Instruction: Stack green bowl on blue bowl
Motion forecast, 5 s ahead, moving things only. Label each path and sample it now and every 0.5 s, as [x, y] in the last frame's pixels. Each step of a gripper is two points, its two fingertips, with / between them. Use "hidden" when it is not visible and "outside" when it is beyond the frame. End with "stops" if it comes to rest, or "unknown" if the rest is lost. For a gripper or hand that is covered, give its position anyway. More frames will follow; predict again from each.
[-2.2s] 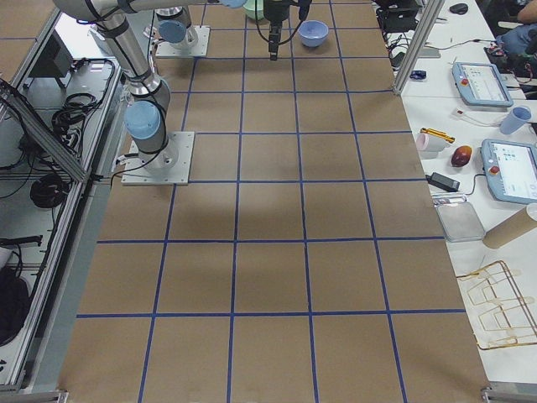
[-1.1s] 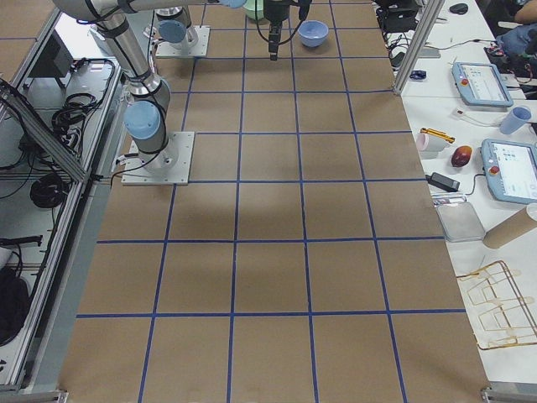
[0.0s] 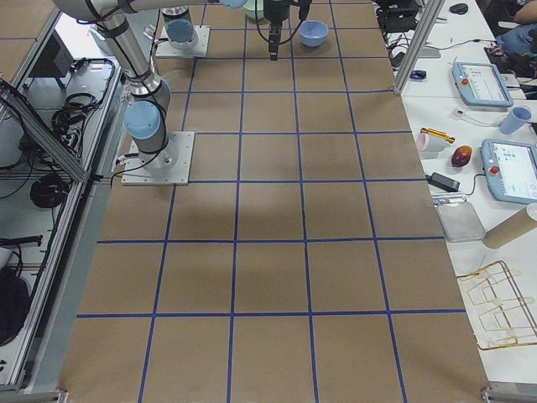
robot's left gripper: outside outside outside outside outside outside/[254, 4] [254, 3]/[253, 9] [254, 5]/[252, 10] [253, 8]/[252, 12] [252, 11]/[252, 12] [255, 6]/[255, 7]

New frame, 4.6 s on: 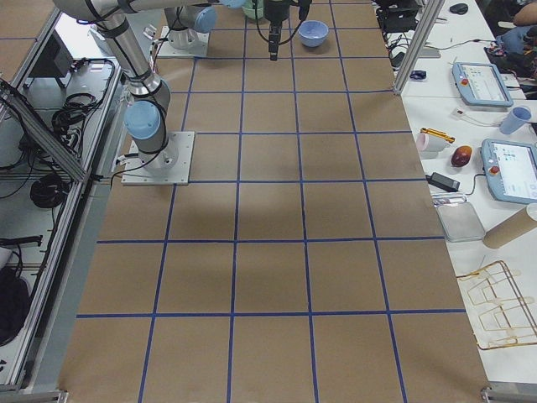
green bowl: [254, 8] hidden hidden hidden hidden [308, 1] [317, 10] [318, 14] [319, 17] [316, 20] [314, 29]
robot's left gripper: [252, 11]/[252, 11] [256, 5]/[256, 6] outside outside outside [300, 5]/[300, 6] [310, 13]/[310, 14] [313, 16]/[314, 17] [311, 19]/[311, 20] [309, 21]/[309, 22] [307, 17]/[309, 20]

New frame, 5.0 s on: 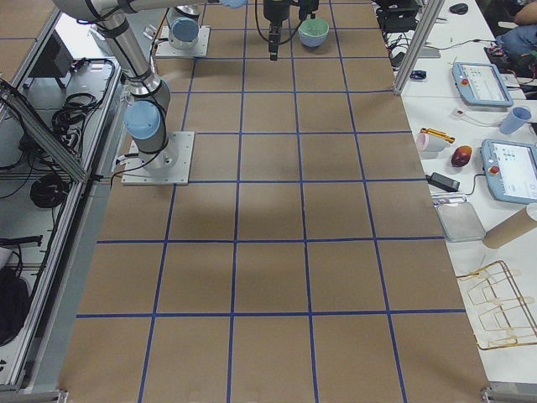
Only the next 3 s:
robot's left gripper: [307, 16]/[309, 20] [303, 3]/[306, 10] outside/[301, 2] outside outside stops

